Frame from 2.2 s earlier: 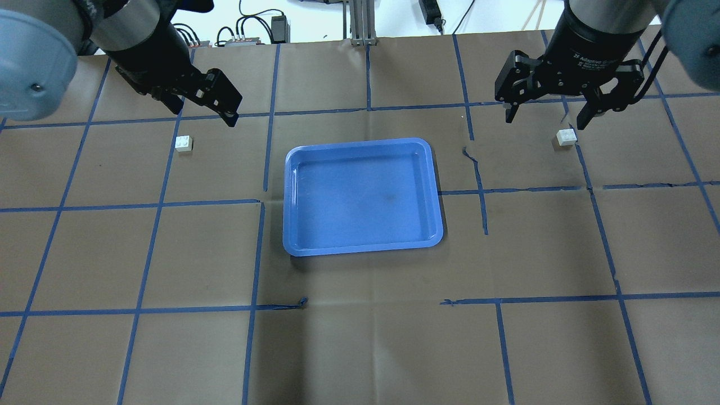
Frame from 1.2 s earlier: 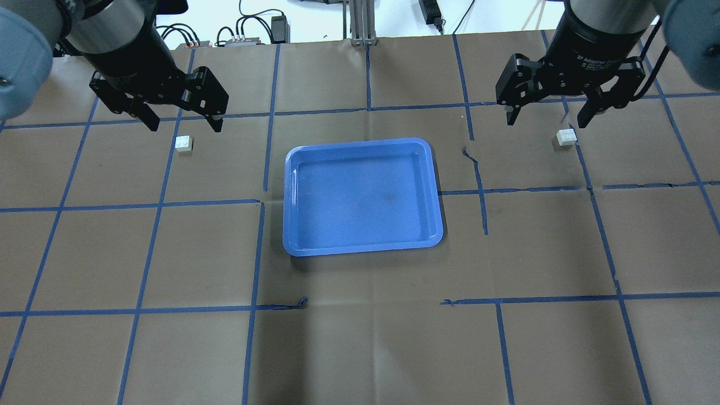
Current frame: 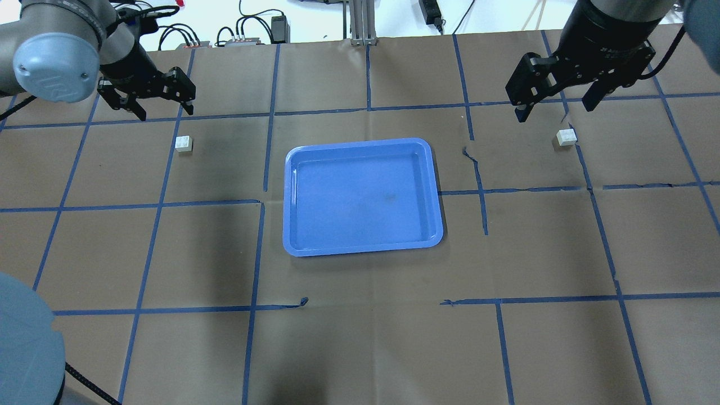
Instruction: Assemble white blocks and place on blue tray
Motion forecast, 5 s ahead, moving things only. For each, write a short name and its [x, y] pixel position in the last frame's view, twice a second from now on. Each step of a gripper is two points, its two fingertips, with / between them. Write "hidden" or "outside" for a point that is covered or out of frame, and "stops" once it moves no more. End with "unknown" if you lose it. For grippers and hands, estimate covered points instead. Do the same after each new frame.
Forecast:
white block: [183, 144] [183, 144] [183, 144] [184, 144] [186, 142] [202, 139] [245, 139] [290, 161] [325, 177] [343, 182] [354, 186]
robot's left gripper: [145, 116]/[188, 110] [155, 121]/[193, 116] [162, 135]/[197, 130] [173, 142]/[195, 139] [178, 146]/[191, 144] [195, 141]/[209, 142] [243, 139]/[253, 147] [294, 155]/[297, 167] [330, 169]/[330, 183] [348, 175]/[348, 188] [354, 173]/[352, 197]
robot's right gripper: [521, 117]/[582, 107] [548, 128]/[587, 94] [619, 122]/[628, 79] [659, 95]/[643, 54] [657, 74]/[638, 36] [629, 90]/[612, 54] [606, 113]/[594, 79] [588, 138]/[579, 105] [580, 147]/[571, 115] [577, 153]/[568, 121] [574, 154]/[566, 126]

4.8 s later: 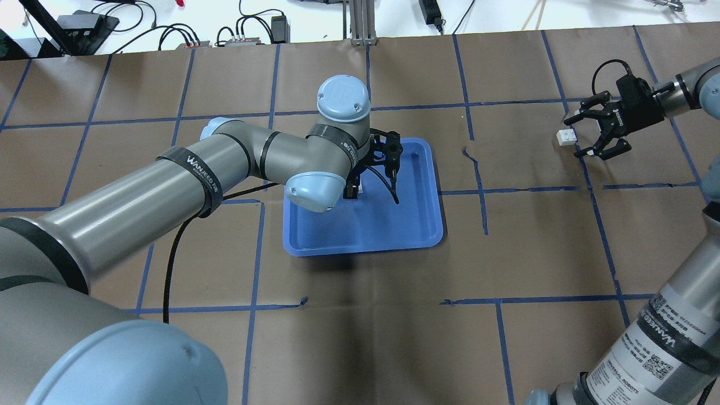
white block: [566, 137] [566, 138] [570, 135] [567, 126] [543, 128] [520, 129] [472, 136] [421, 147] [381, 162] [378, 165] [377, 169]
robot's left gripper: [353, 176]/[353, 193] [353, 161]/[352, 197] [336, 134]/[342, 173] [289, 128]/[301, 167] [230, 126]/[262, 160] [190, 143]/[243, 156] [166, 143]/[225, 140] [149, 139]/[207, 127] [146, 136]/[203, 124] stops
robot's right gripper: [576, 155]/[566, 123] [569, 149]/[564, 133] [571, 144]/[567, 132] [579, 126]/[575, 113] [568, 122]/[563, 107] [522, 137]/[518, 123] [474, 145]/[471, 130] [421, 157]/[420, 143] [382, 169]/[382, 156] [375, 174]/[377, 161] [376, 178]/[377, 165]

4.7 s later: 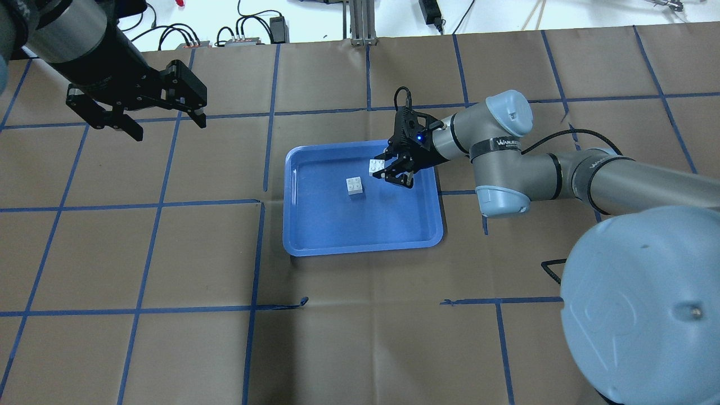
white block: [377, 166] [376, 170] [376, 173] [374, 175] [371, 177] [370, 178] stops
robot's right gripper: [376, 175]/[377, 161] [376, 180]/[377, 167] [376, 182]/[377, 168] [374, 183]/[375, 170] [371, 185]/[372, 172] [369, 186]/[370, 173] [368, 188]/[369, 174] stops

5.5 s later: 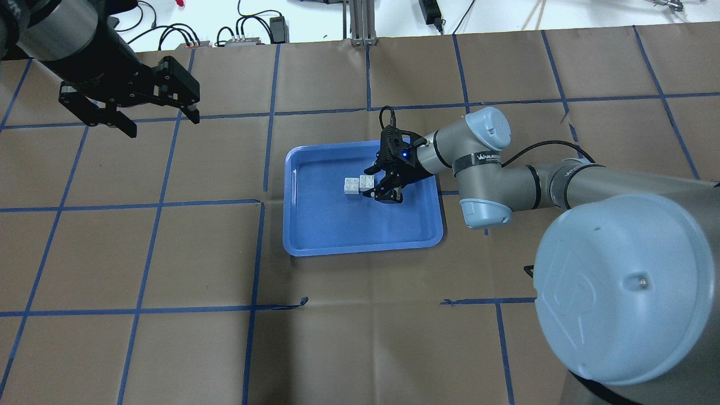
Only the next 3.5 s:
robot's right gripper: [366, 193]/[367, 174] [369, 191]/[372, 158] [383, 183]/[391, 148] [409, 164]/[425, 132] [441, 129]/[472, 104] [504, 105]/[556, 91] [526, 102]/[594, 97] [509, 112]/[577, 108]

